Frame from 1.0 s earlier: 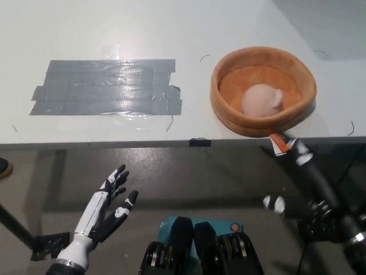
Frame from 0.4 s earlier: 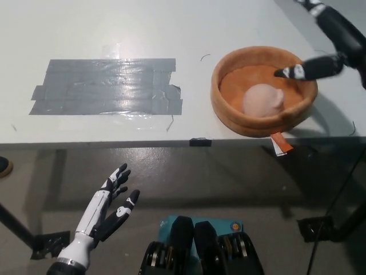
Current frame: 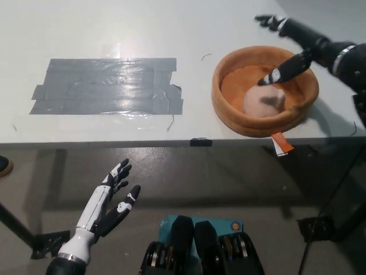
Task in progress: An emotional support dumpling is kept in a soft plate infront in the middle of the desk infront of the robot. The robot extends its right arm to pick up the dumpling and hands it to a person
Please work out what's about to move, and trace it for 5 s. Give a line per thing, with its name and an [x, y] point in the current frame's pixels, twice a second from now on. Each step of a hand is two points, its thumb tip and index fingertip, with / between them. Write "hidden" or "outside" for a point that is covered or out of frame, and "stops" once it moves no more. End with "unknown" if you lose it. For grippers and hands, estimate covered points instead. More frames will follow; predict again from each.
pink plush dumpling: [262, 101] [262, 101] [262, 101] [262, 101] [262, 101] [262, 101] [262, 102] [259, 101] [257, 101] [266, 73] [277, 14]
left robot hand: [138, 186]/[128, 159] [139, 185]/[128, 158] [139, 184]/[128, 158] [139, 184]/[130, 158] [140, 184]/[131, 156] [141, 184]/[132, 156] [142, 182]/[134, 155] [142, 180]/[134, 153] [142, 174]/[136, 148] [142, 159]/[134, 131] [142, 152]/[133, 124]
right robot hand: [259, 83]/[255, 18] [245, 113]/[238, 58] [249, 119]/[245, 67] [255, 102]/[254, 51] [251, 98]/[249, 46] [250, 110]/[250, 62] [251, 116]/[255, 75] [244, 107]/[258, 80] [240, 104]/[248, 72] [256, 62]/[263, 38] [283, 0]/[292, 0]

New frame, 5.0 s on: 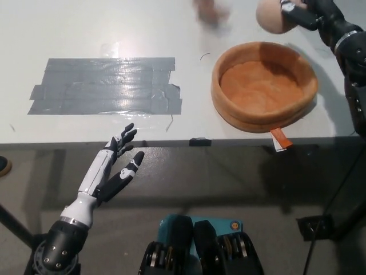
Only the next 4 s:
pink plush dumpling: [277, 14] [260, 8] [244, 9] [205, 29] [195, 44] hidden hidden hidden hidden
left robot hand: [142, 152]/[133, 124] [144, 153]/[133, 123] [146, 157]/[136, 127] [148, 158]/[138, 128] stops
right robot hand: [283, 0]/[292, 0] [272, 0]/[275, 0] [257, 0]/[257, 0] [210, 6]/[210, 0] [199, 21]/[199, 2] [198, 21]/[222, 1] [218, 14]/[256, 0] [230, 88]/[264, 19] [245, 152]/[276, 90]
human hand: [192, 0]/[207, 22] [164, 39]/[189, 78] [156, 57]/[183, 95] [168, 38]/[192, 72] [176, 30]/[184, 69] outside outside outside outside

